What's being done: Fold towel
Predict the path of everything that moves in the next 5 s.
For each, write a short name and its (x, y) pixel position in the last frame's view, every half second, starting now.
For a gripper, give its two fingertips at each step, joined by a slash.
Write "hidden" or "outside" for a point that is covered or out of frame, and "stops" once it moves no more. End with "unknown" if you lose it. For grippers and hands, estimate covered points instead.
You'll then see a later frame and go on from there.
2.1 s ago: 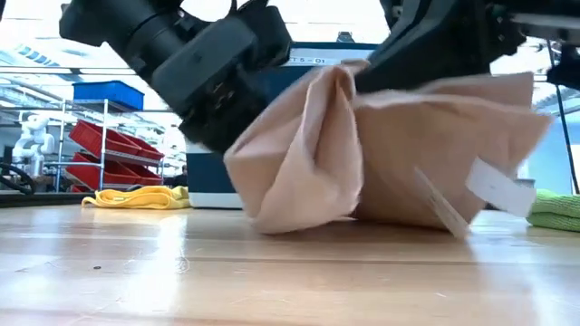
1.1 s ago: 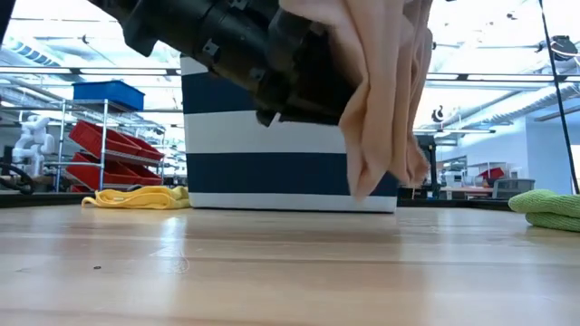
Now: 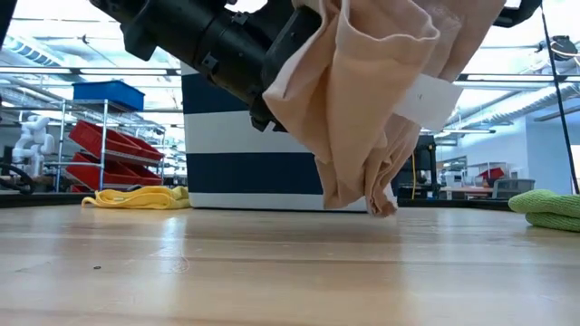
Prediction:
pale pink towel: (376, 83) (361, 109) (331, 114) (297, 108) (303, 94) (305, 102) (387, 143) (363, 181) (341, 196) stops
robot's left gripper: (353, 126)/(362, 121) (319, 143)/(328, 147) (245, 145)/(251, 153) (241, 165)/(238, 162) (282, 131)/(275, 115) (271, 143)/(269, 136) (247, 159)/(249, 161) (248, 158)/(250, 160) (251, 156)/(255, 157) (238, 163)/(239, 164) (201, 180)/(204, 183)
robot's right gripper: outside (320, 28)/(320, 28) (309, 31)/(309, 31) outside outside outside outside (362, 121)/(341, 112) (408, 121)/(382, 121) (534, 148)/(480, 155) (530, 177)/(475, 175)

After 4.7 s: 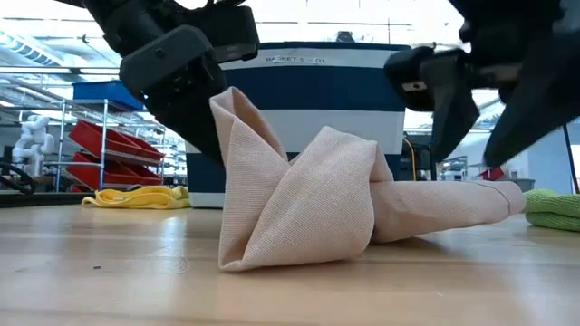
pale pink towel: (339, 196) (346, 198) (352, 200) (345, 196) (339, 193) (338, 196) (335, 196) (336, 196) (339, 193) (343, 186) (345, 139)
robot's left gripper: (242, 161)/(244, 162) (178, 186)/(176, 184) (242, 179)/(246, 158) (300, 164)/(314, 144) (303, 183)/(317, 180) (280, 126)/(290, 120) (244, 162)/(242, 159) (269, 191)/(273, 190) (270, 195)/(272, 194) (282, 211)/(283, 211) (279, 1)/(279, 0)
robot's right gripper: (481, 159)/(437, 157) outside/(528, 192) (566, 226)/(505, 221) (452, 196)/(426, 193) (415, 210)/(414, 210) (425, 231)/(425, 231) (421, 228)/(421, 228) (419, 222)/(419, 222) (418, 221)/(417, 220) (417, 219)/(416, 219) (432, 69)/(432, 69)

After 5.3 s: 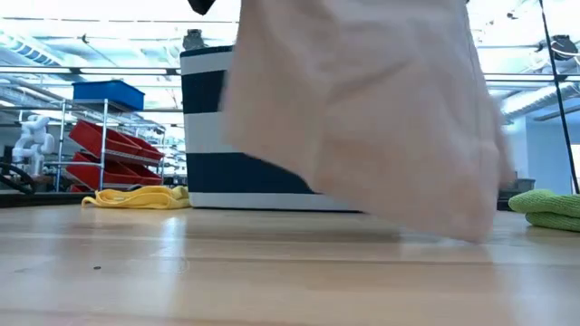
pale pink towel: (366, 101) (357, 105) (350, 154) (367, 169) (370, 201) (371, 217) (368, 217) (357, 223) (344, 226) (356, 228) (361, 228)
robot's left gripper: outside (294, 32)/(294, 32) (254, 106)/(254, 106) (220, 120)/(220, 118) (181, 186)/(177, 169) (172, 178)/(164, 157) (143, 184)/(127, 162) (134, 185)/(112, 165) (163, 181)/(148, 166) (171, 180)/(157, 166) (178, 184)/(168, 172)
robot's right gripper: outside (404, 11)/(403, 11) (464, 101)/(463, 101) (558, 131)/(518, 141) (575, 141)/(493, 161) (471, 133)/(429, 141) (399, 168)/(374, 170) (327, 197)/(309, 194) (302, 246)/(283, 240) (277, 188)/(264, 184) (265, 237)/(253, 230)

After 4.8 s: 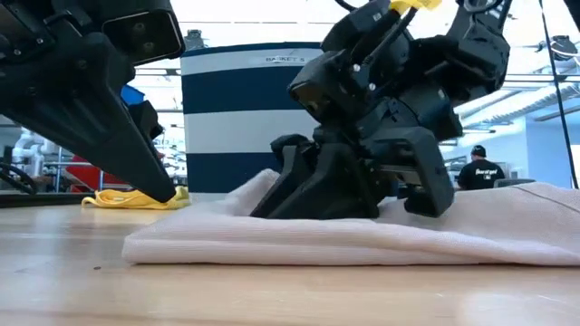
pale pink towel: (362, 228) (363, 228) (366, 228) (366, 229) (368, 230) (373, 231) (378, 232) (383, 232) (393, 232) stops
robot's left gripper: (172, 182)/(159, 170) (182, 185)/(173, 175) (236, 144)/(231, 128) (234, 165)/(234, 155) (248, 167)/(250, 159) (257, 176)/(260, 170) (253, 229)/(257, 228) (251, 232)/(254, 231) (247, 234)/(250, 234) (247, 235)/(250, 234) (252, 202)/(254, 198)
robot's right gripper: (264, 228)/(252, 221) (265, 169)/(251, 167) (274, 183)/(263, 178) (257, 193)/(252, 186) (248, 195)/(242, 189) (345, 175)/(334, 173) (413, 214)/(399, 211) (405, 227)/(396, 225) (403, 206)/(403, 206) (420, 193)/(415, 193) (538, 153)/(497, 163)

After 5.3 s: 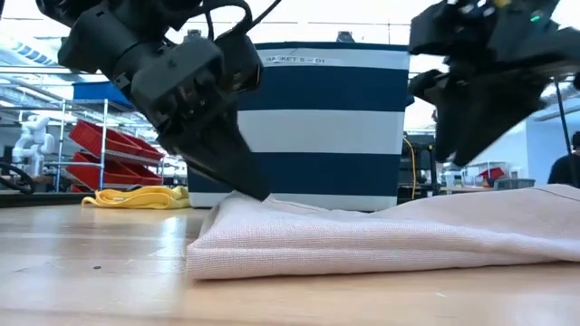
pale pink towel: (384, 234) (384, 234) (386, 234) (388, 234) (395, 225) (395, 223) (398, 223) (401, 224) (401, 223) (401, 223) (393, 224)
robot's left gripper: (266, 188)/(268, 182) (294, 147)/(295, 134) (294, 193)/(295, 185) (286, 205)/(286, 199) (287, 206)/(288, 202) (281, 210)/(283, 207) (271, 219)/(272, 219) (267, 222)/(267, 224) (310, 164)/(310, 160) (318, 166)/(321, 162) (336, 170)/(342, 166)
robot's right gripper: (458, 164)/(441, 162) (427, 199)/(416, 197) (430, 225)/(419, 222) (418, 213)/(418, 213) (408, 186)/(408, 186) (409, 219)/(406, 217) (446, 168)/(434, 168) (457, 200)/(435, 198) (455, 210)/(436, 205) (518, 171)/(490, 172) (567, 236)/(530, 226)

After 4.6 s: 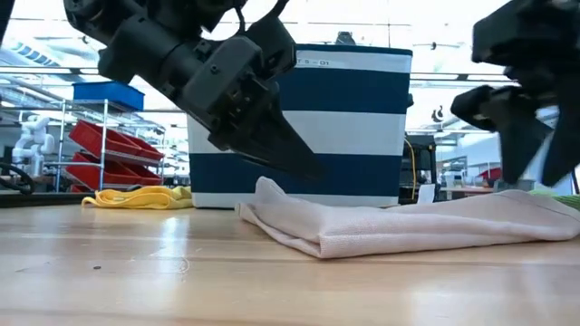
pale pink towel: (401, 223) (391, 224) (388, 225) (366, 183) (355, 216) (355, 217) (355, 216) (353, 216) (343, 220) (339, 222) (336, 222)
robot's left gripper: (321, 166)/(324, 162) (339, 168)/(345, 164) (338, 214)/(344, 211) (338, 214)/(344, 211) (337, 214)/(345, 211) (337, 214)/(344, 211) (336, 215)/(343, 212) (336, 215)/(343, 213) (340, 192)/(346, 188) (353, 111)/(358, 102) (351, 134)/(355, 125)
robot's right gripper: (541, 183)/(509, 183) (563, 238)/(528, 228) (549, 223)/(548, 222) (396, 89)/(396, 89) (368, 195)/(368, 195) (401, 191)/(373, 177) (454, 169)/(425, 157) (391, 203)/(375, 193) (379, 249)/(365, 236) (378, 250)/(363, 237) (373, 247)/(358, 233)

